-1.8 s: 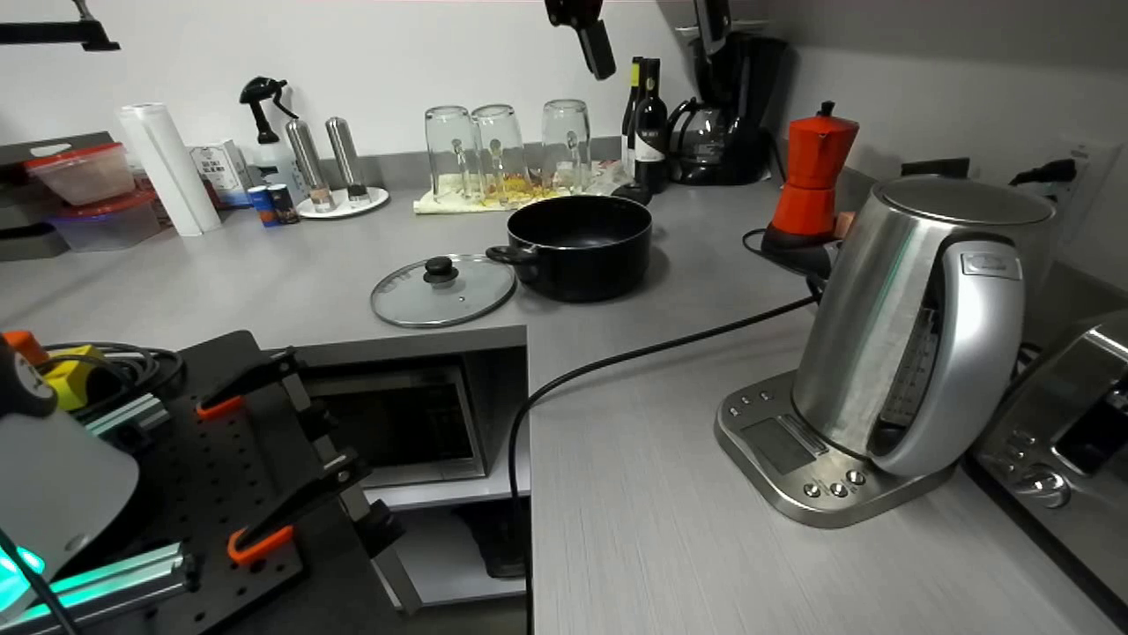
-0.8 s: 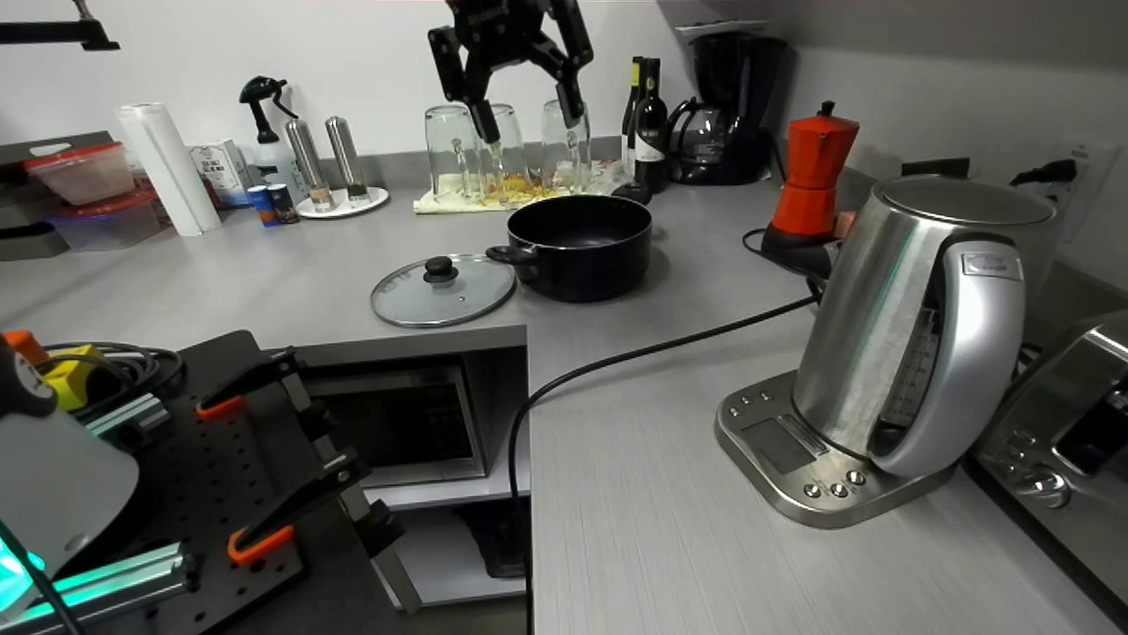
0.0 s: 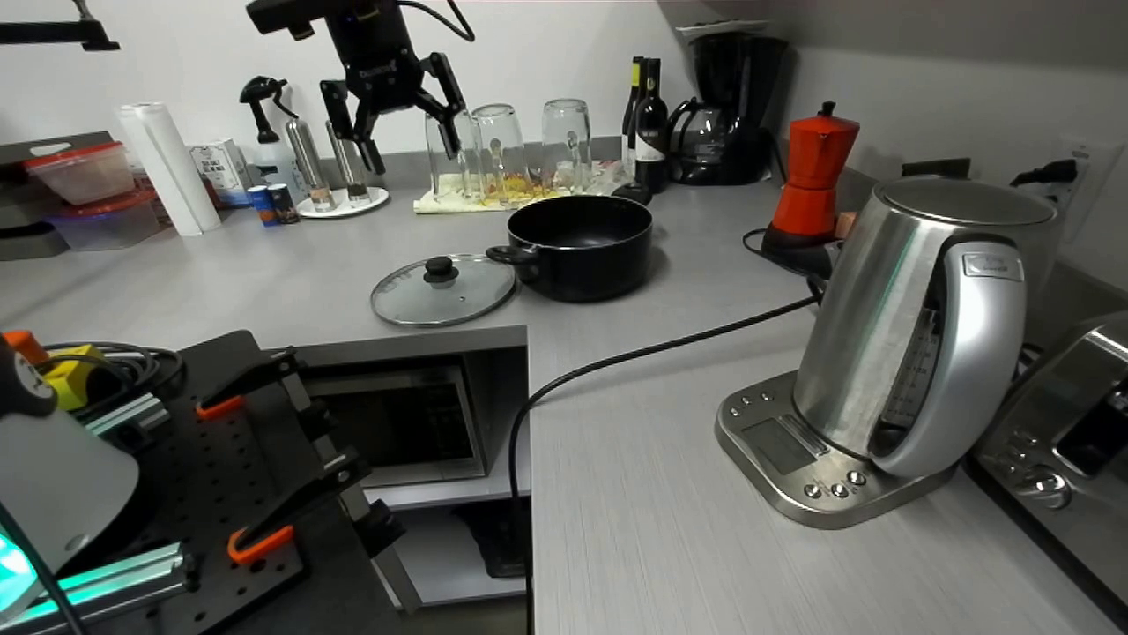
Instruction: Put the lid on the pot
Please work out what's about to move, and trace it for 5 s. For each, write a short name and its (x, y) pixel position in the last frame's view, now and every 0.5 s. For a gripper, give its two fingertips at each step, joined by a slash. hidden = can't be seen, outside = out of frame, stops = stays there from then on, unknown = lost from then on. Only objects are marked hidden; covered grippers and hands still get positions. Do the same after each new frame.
glass lid with black knob: (442, 289) (442, 289) (442, 289) (442, 289) (442, 289) (446, 287) (449, 284) (450, 284) (452, 284) (457, 282) (440, 266)
gripper: (454, 158)/(387, 174) (434, 181)/(370, 196) (450, 200)/(391, 213) (469, 226)/(415, 238) (476, 243)/(426, 254) (486, 259)/(437, 269) (480, 255)/(432, 265) (476, 250)/(429, 261) (479, 254)/(438, 263) (469, 260)/(444, 266) (457, 251)/(431, 257)

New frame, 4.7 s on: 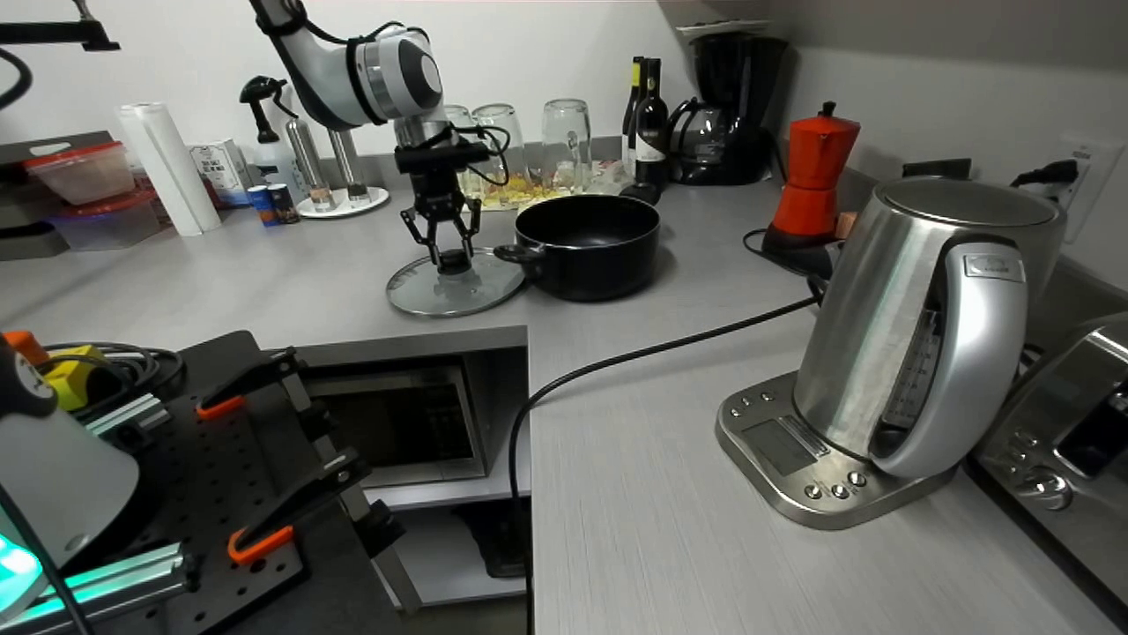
glass lid with black knob: (457, 282) (432, 258) (422, 229) (435, 192) (485, 161) (518, 152) (552, 156) (570, 168) (576, 187) (583, 202) (587, 207)
gripper: (468, 260)/(443, 265) (446, 241)/(420, 247) (427, 204)/(400, 212) (444, 165)/(417, 175) (495, 130)/(465, 140) (528, 125)/(499, 134) (562, 130)/(533, 138) (584, 144)/(555, 149) (590, 162)/(562, 167) (595, 178)/(567, 183) (599, 184)/(571, 188)

